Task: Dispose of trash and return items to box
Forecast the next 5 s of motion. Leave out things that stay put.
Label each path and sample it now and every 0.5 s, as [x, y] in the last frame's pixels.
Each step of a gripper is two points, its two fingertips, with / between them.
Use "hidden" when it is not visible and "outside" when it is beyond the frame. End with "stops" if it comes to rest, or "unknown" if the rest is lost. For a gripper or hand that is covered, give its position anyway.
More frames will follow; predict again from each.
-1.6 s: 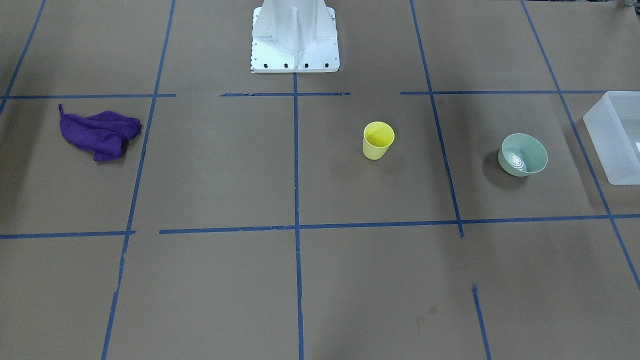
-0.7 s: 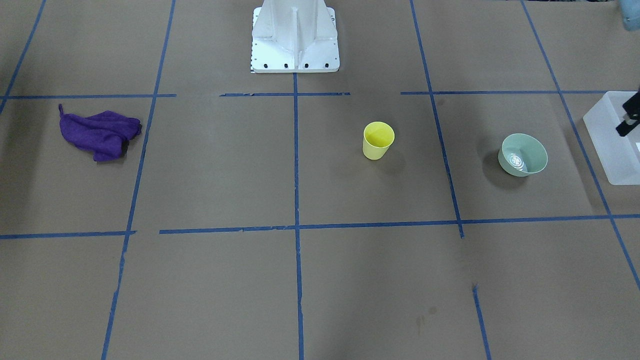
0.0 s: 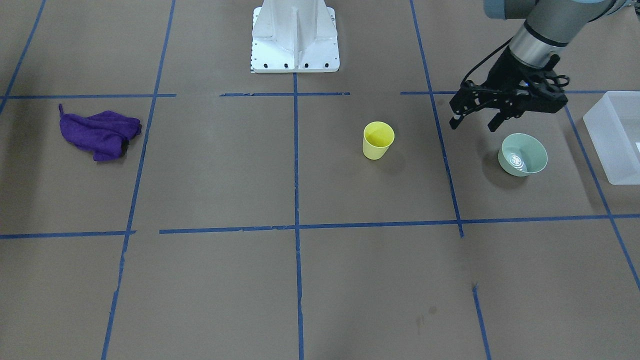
yellow cup: [378, 140] [378, 140] [378, 140] [378, 140] [375, 139] [383, 141] [421, 147] [480, 155] [527, 162] [567, 167] [608, 173]
robot's left gripper: [490, 130]/[455, 127] [431, 135]/[397, 134] [411, 135]/[378, 134] [408, 137]/[377, 137] [395, 138]/[383, 138] [391, 138]/[390, 138] [421, 139]/[420, 139] [490, 151]/[489, 151] [567, 161]/[565, 161] [608, 168]/[606, 167] outside
robot's right gripper: outside outside outside outside outside outside outside [65, 140]/[29, 140] [121, 135]/[87, 132] [136, 127]/[103, 125] [131, 130]/[104, 127]

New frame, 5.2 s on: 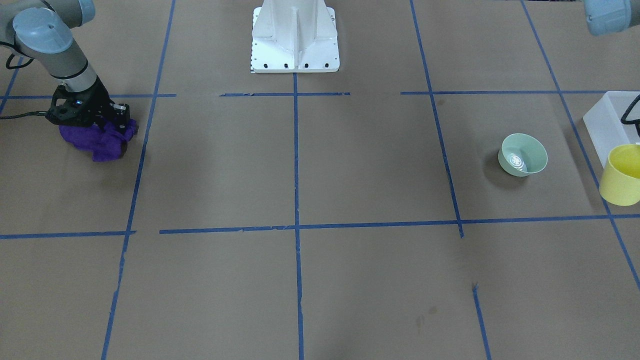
yellow cup: [623, 175] [637, 187] hidden hidden hidden hidden [629, 126] [625, 129] [621, 132] stops
purple cloth: [99, 133] [100, 137] [93, 132] [60, 119] [27, 106] hidden hidden hidden hidden hidden hidden
robot's left gripper: outside outside outside outside outside outside outside outside/[635, 133] outside/[630, 131] outside/[635, 132] [639, 148]/[603, 140]
robot's right gripper: [128, 130]/[106, 128] [117, 129]/[114, 128] [98, 116]/[95, 116] [51, 101]/[48, 101] [12, 84]/[8, 84] outside outside outside outside outside outside

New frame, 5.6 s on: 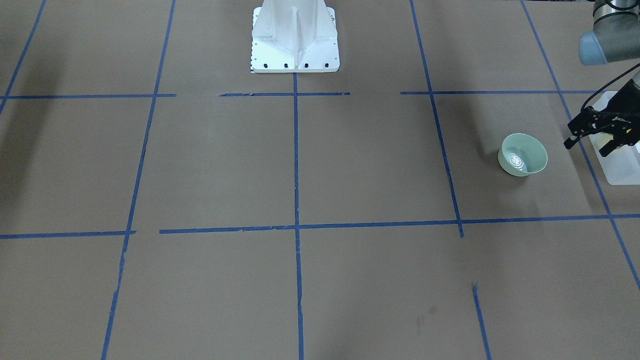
pale green bowl: [523, 155] [523, 155] [523, 155] [523, 155] [521, 155] [536, 147] [553, 137] hidden hidden hidden hidden
robot's left gripper: [599, 155]/[566, 147] [587, 157]/[554, 151] [570, 158]/[538, 152] [558, 159]/[530, 153] [537, 161]/[532, 161] [527, 148]/[526, 148] [566, 145]/[565, 144] outside outside outside outside

